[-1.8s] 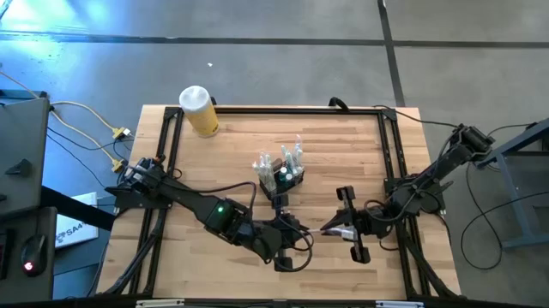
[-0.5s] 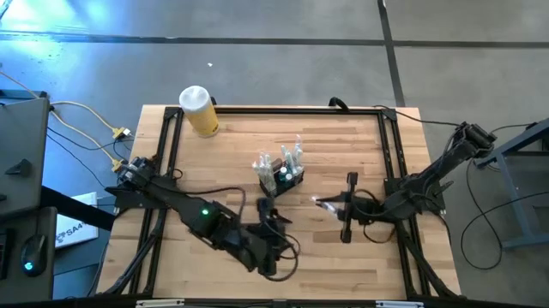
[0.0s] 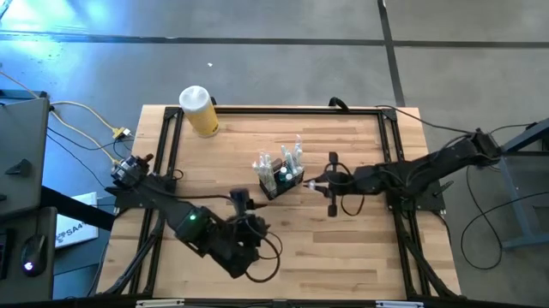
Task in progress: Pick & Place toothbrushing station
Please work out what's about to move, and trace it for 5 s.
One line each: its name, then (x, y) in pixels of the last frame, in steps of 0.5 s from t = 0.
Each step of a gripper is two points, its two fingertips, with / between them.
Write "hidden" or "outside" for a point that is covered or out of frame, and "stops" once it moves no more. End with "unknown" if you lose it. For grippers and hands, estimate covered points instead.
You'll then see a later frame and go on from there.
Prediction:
plastic-wrapped toothbrush: (317, 188) (317, 196) (311, 186) (306, 175) (301, 165) (300, 164) (299, 164) stops
robot's left gripper: (267, 204)/(271, 223) (241, 187)/(243, 206) (236, 191)/(232, 208) (235, 194)/(229, 209) (234, 195)/(229, 210) (234, 195)/(229, 210) (234, 195)/(229, 210) (234, 195)/(229, 210) (234, 195)/(229, 209) (234, 195)/(229, 209) (222, 200)/(221, 202)
robot's right gripper: (303, 186)/(303, 185) (302, 193)/(302, 191) (299, 181)/(299, 180) (301, 165)/(301, 164) (294, 163)/(294, 162) (293, 167)/(293, 166) (295, 169)/(295, 168) (296, 171)/(297, 169) (300, 173)/(301, 168) (306, 174)/(307, 168) (328, 177)/(328, 177)

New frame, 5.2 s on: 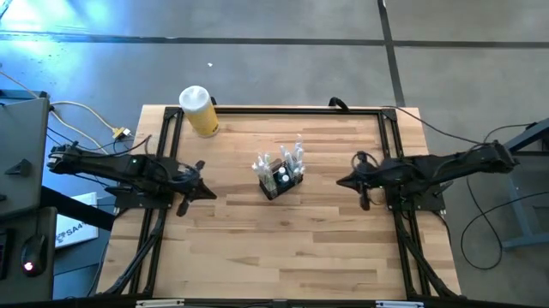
robot's right gripper: (335, 182)/(335, 182) (341, 188)/(341, 188) (340, 193)/(340, 193) stops

